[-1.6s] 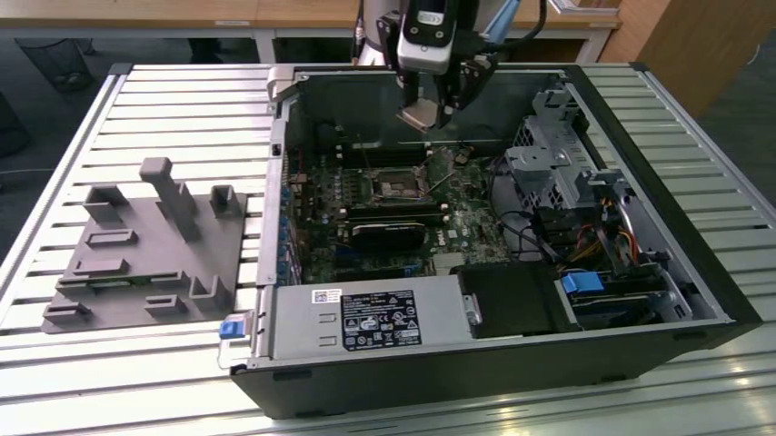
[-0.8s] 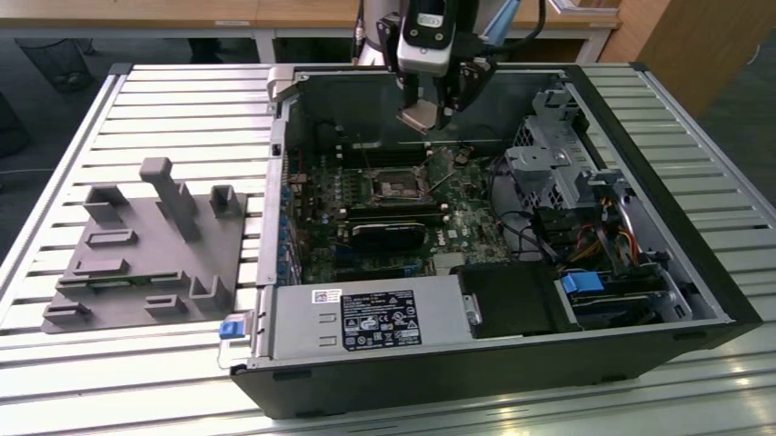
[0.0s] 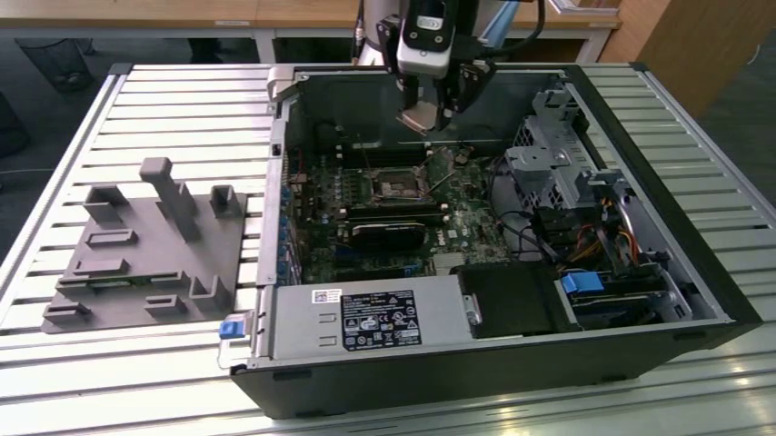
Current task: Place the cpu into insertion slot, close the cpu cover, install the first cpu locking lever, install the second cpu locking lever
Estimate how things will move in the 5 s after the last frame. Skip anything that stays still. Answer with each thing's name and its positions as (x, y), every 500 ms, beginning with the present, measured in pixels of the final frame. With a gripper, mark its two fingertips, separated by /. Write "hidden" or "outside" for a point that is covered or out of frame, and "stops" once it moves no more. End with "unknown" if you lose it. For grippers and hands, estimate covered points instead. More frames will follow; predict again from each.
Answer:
square silver CPU: (421, 117) (421, 118) (421, 119) (421, 120) (421, 121) (421, 122) (420, 124) (420, 127) (420, 129) stops
gripper: (438, 139)/(411, 122) (438, 140)/(411, 122) (438, 141)/(411, 123) (438, 141)/(411, 124) (437, 142)/(411, 125) (437, 143)/(411, 126) (437, 144)/(411, 127) (437, 145)/(410, 128) (436, 148)/(412, 130) (436, 152)/(413, 132) (435, 155)/(415, 134)

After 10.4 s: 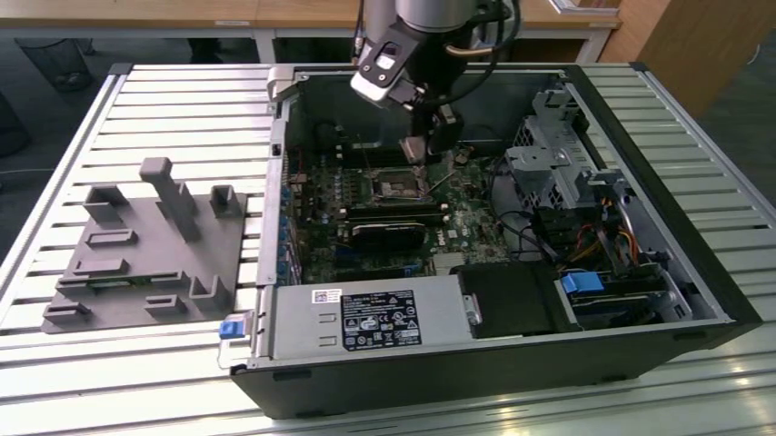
gripper: (430, 172)/(419, 149) (428, 175)/(420, 151) (425, 176)/(418, 153) (424, 179)/(417, 155) (424, 180)/(416, 156) (423, 181)/(416, 157) (423, 181)/(416, 158) (422, 183)/(416, 159) stops

